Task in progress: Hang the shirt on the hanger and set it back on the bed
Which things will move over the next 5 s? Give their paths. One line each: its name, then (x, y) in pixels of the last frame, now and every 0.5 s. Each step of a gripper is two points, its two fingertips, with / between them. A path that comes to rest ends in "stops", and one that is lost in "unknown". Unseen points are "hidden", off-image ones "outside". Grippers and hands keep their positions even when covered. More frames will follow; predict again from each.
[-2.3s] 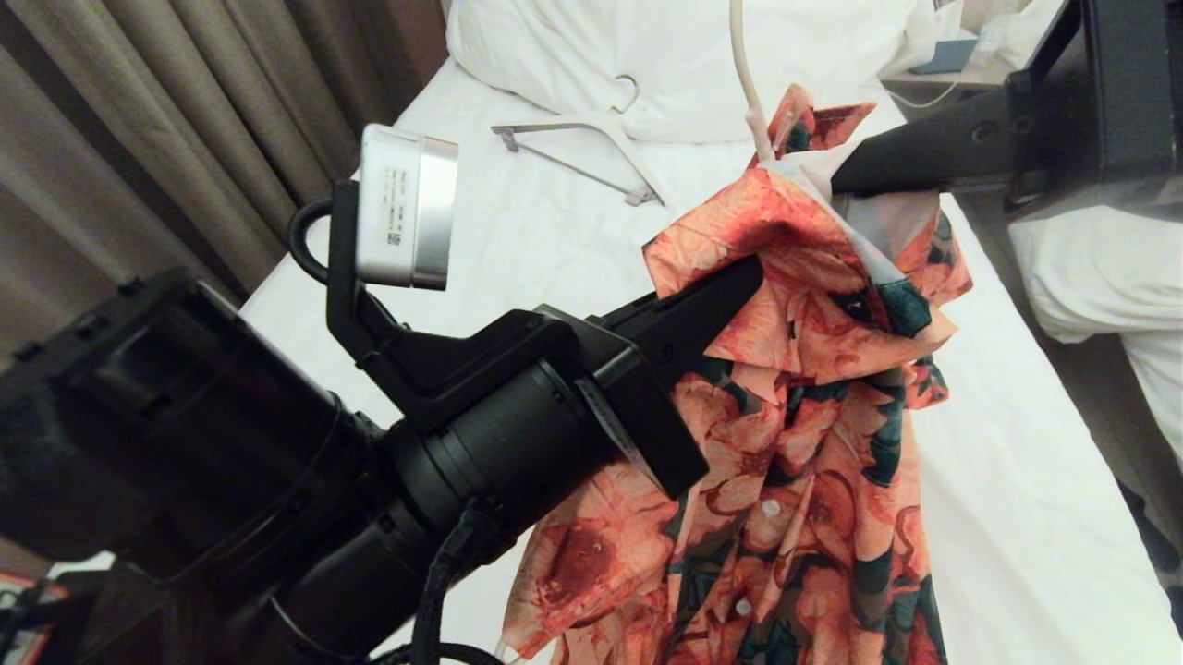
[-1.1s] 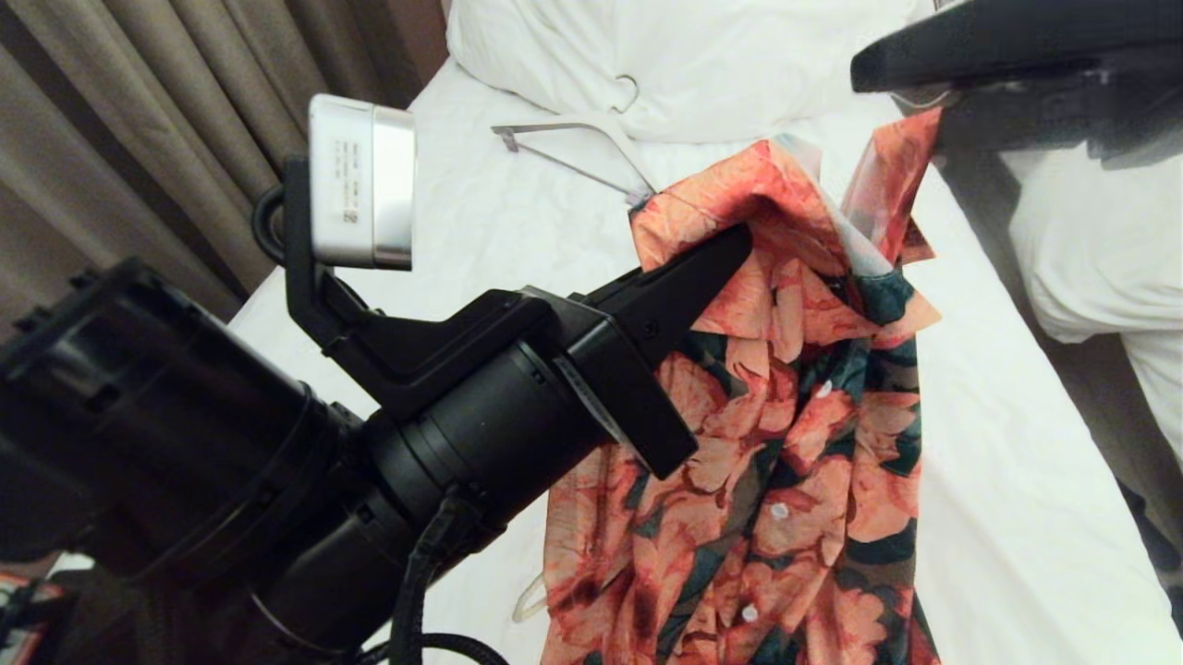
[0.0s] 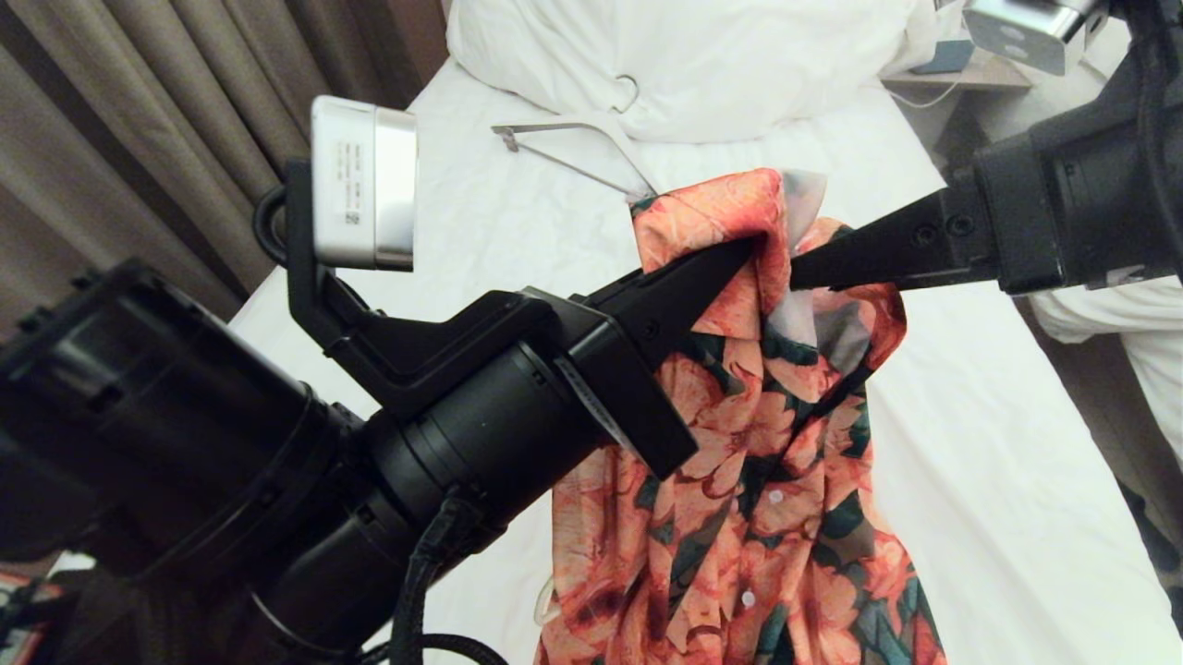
orange floral shirt: (736, 443) (736, 443) (736, 443) (736, 443) (736, 443) (733, 439) (731, 436) (747, 435) (757, 448) (761, 470) (742, 471)
cream wire hanger: (706, 392) (711, 404) (710, 406) (708, 405) (703, 403) (698, 403) (696, 403) (728, 405) (750, 412) (761, 421) (765, 373)
robot's left gripper: (737, 242)/(744, 242) (733, 235)/(741, 235) (733, 234)/(740, 234) (734, 234)/(741, 234) (734, 234)/(741, 234) (730, 226)/(737, 226) (727, 222)/(734, 222) (730, 223)/(737, 223) (726, 233)/(734, 233) (716, 289)/(722, 291) (648, 302)/(654, 305)
robot's right gripper: (765, 271)/(839, 278) (779, 334)/(867, 323) (812, 321)/(911, 291) (812, 267)/(915, 252) (710, 241)/(812, 230) (665, 259)/(768, 241) (674, 267)/(738, 253) (705, 251)/(709, 250) (724, 217)/(728, 217) (760, 150)/(764, 149) (786, 66)/(792, 66)

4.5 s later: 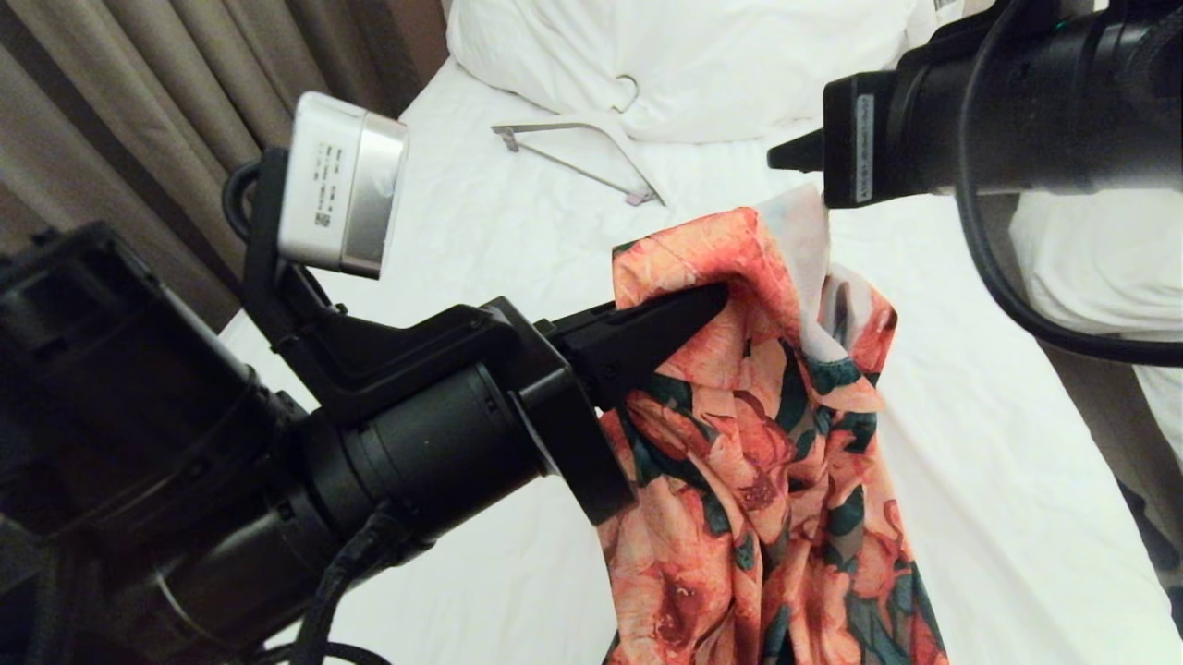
orange floral shirt: (762, 471) (741, 471) (733, 473) (738, 481) (744, 488) (752, 491) (762, 486) (782, 469) (789, 463) (789, 464) (791, 444)
cream wire hanger: (762, 421) (765, 369) (757, 367) (755, 381) (757, 395) (760, 403) (772, 382) (786, 320) (792, 287) (792, 275) (795, 247)
robot's left gripper: (712, 289)/(718, 291) (645, 305)/(651, 308) (656, 329)/(662, 332) (646, 338)/(719, 390) (644, 331)/(768, 411) (654, 341)/(813, 448) (635, 367)/(784, 486) (572, 345)/(712, 459) (478, 264)/(552, 308) (414, 207)/(416, 208) (418, 210)/(420, 210)
robot's right gripper: (762, 144)/(767, 143) (787, 61)/(793, 61) (767, 42)/(773, 42) (767, 52)/(773, 52) (767, 90)/(772, 89) (762, 116)/(767, 116) (800, 102)/(805, 102) (810, 26)/(815, 25) outside outside outside

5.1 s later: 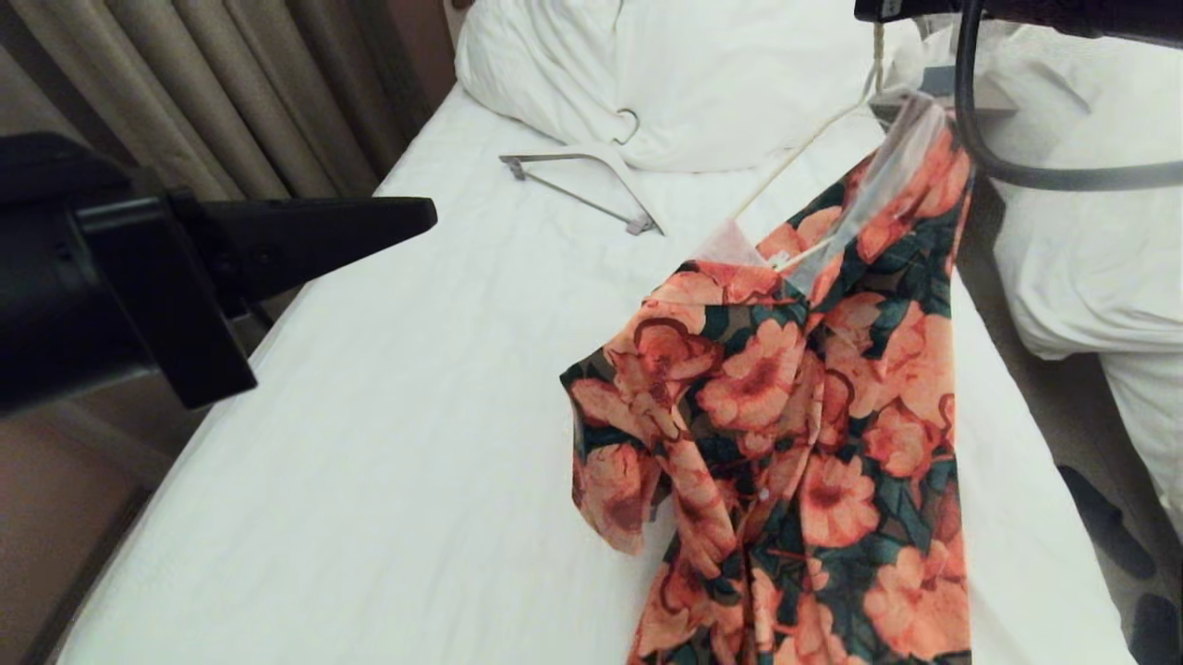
orange floral shirt: (793, 423) (780, 389) (767, 354) (755, 316) (752, 314) (747, 320) (741, 325) stops
cream wire hanger: (797, 227) (791, 190) (784, 155) (776, 144) (773, 149) (765, 155) (754, 160) (746, 164) stops
robot's left gripper: (423, 216)/(425, 216) (435, 226)/(436, 227) (495, 276)/(497, 277) (537, 318)/(539, 319) (557, 331)/(559, 332) (698, 358)/(701, 359) (683, 301)/(740, 302) (618, 262)/(722, 246) (621, 281)/(746, 266) (612, 264)/(747, 242) (628, 258)/(720, 242)

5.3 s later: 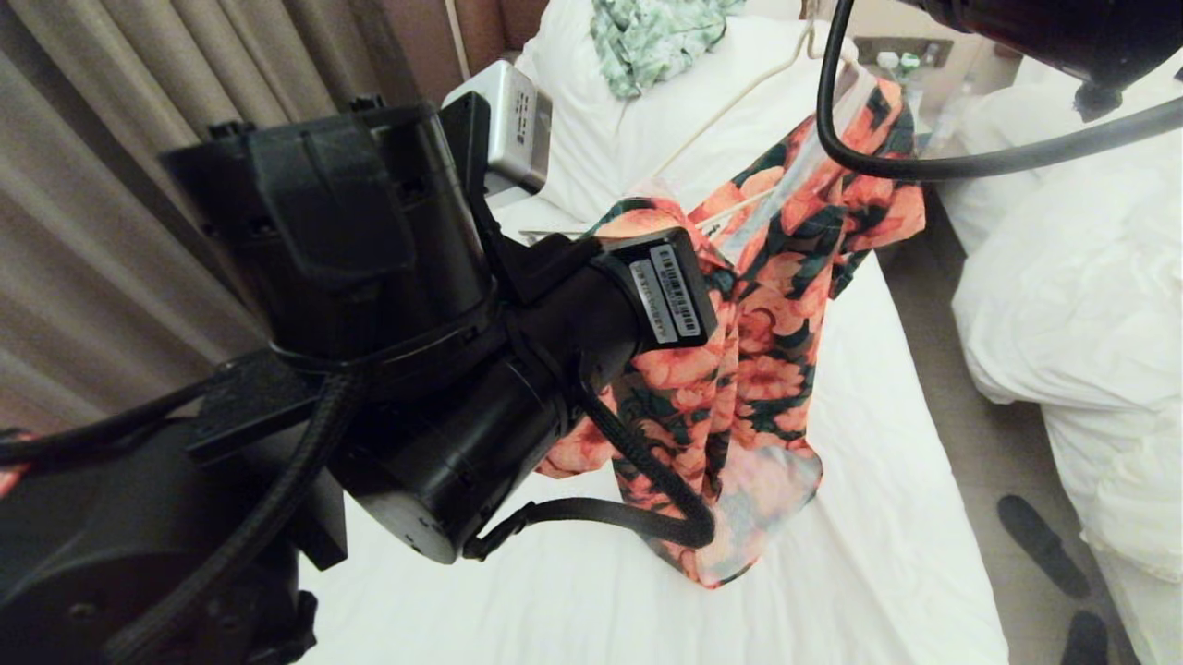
orange floral shirt: (730, 327) (716, 332) (687, 341) (685, 335) (703, 329) (705, 329) (697, 331) (681, 338) (679, 336) (670, 332) (627, 343)
cream wire hanger: (739, 164) (719, 173) (696, 187) (705, 181) (730, 173) (732, 171) (722, 175) (700, 187) (693, 179) (680, 169) (636, 188)
robot's left gripper: (661, 244)/(676, 241) (659, 226)/(661, 226) (634, 177)/(636, 176) (621, 174)/(624, 173) (607, 199)/(609, 199) (625, 233)/(627, 233) (592, 207)/(594, 207) (584, 192)/(586, 192) (605, 200)/(608, 200) (644, 228)/(647, 228) (748, 304)/(751, 304)

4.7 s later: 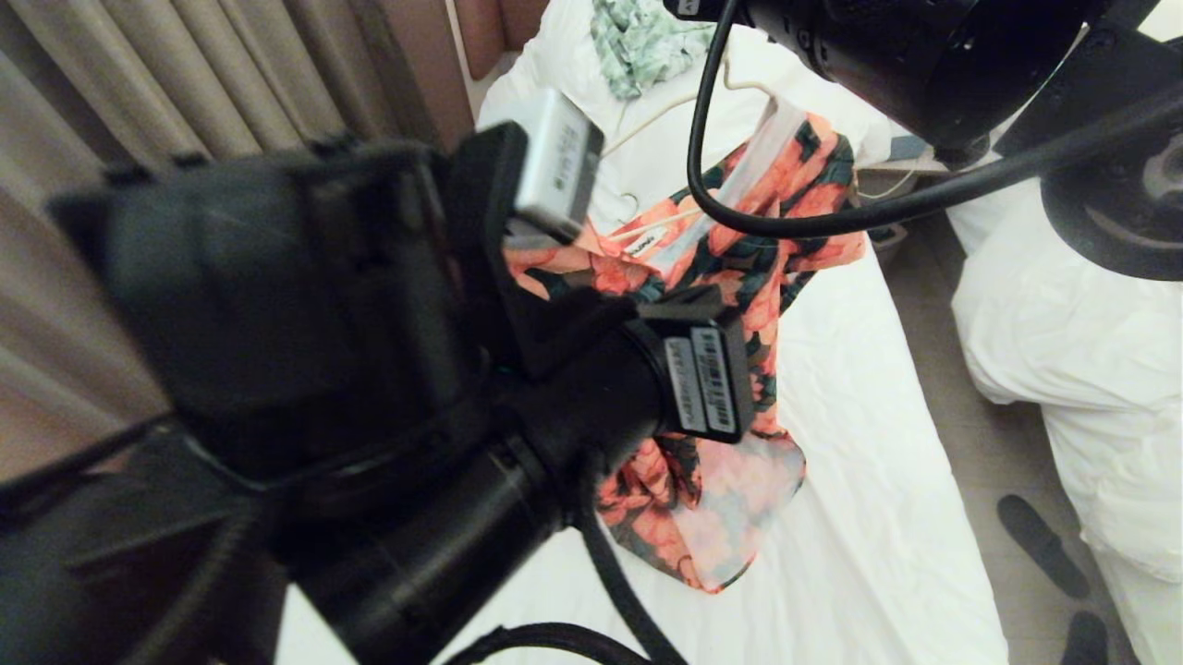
orange floral shirt: (651, 336) (610, 347) (610, 342) (608, 338) (605, 337) (600, 339) (596, 341) (598, 340) (605, 338) (630, 328) (689, 270)
cream wire hanger: (660, 177) (618, 195) (623, 181) (624, 169) (625, 163) (625, 163) (625, 163) (631, 161) (642, 160) (661, 155) (690, 100)
robot's left gripper: (709, 295)/(711, 295) (738, 275)/(740, 275) (699, 196)/(701, 196) (709, 194)/(711, 194) (690, 181)/(691, 181) (687, 169)/(689, 169) (713, 179)/(715, 179) (746, 208)/(748, 208) (766, 234)/(769, 235) (715, 190)/(717, 190) (648, 203)/(650, 203)

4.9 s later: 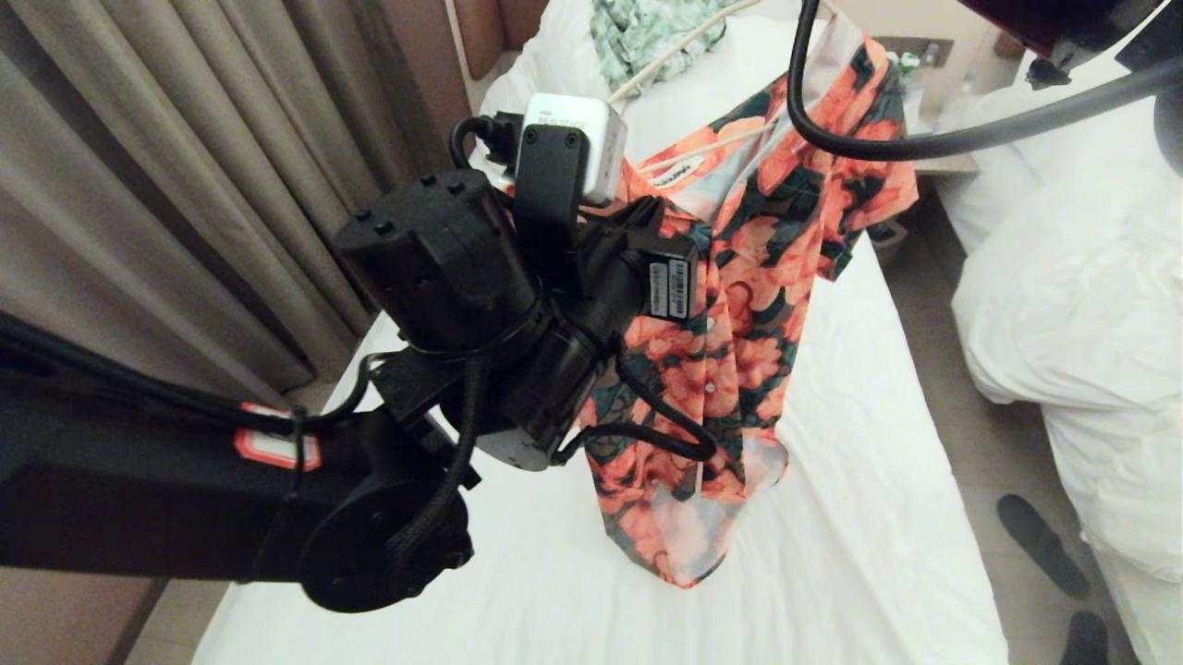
orange floral shirt: (686, 275) (708, 239) (723, 215) (726, 211) (726, 214) (725, 226) (727, 244) (726, 252) (719, 258) (711, 263) (706, 263)
cream wire hanger: (688, 107) (706, 58) (721, 21) (729, 12) (730, 15) (729, 35) (730, 66) (723, 79) (710, 88) (701, 95) (698, 95)
robot's left gripper: (655, 205)/(657, 206) (561, 189)/(563, 189) (465, 225)/(468, 226) (432, 201)/(434, 202) (407, 187)/(409, 187) (422, 151)/(424, 152) (592, 170)/(594, 170) (630, 203)/(695, 192) (608, 193)/(711, 168) (582, 182)/(683, 160) (621, 163)/(624, 163)

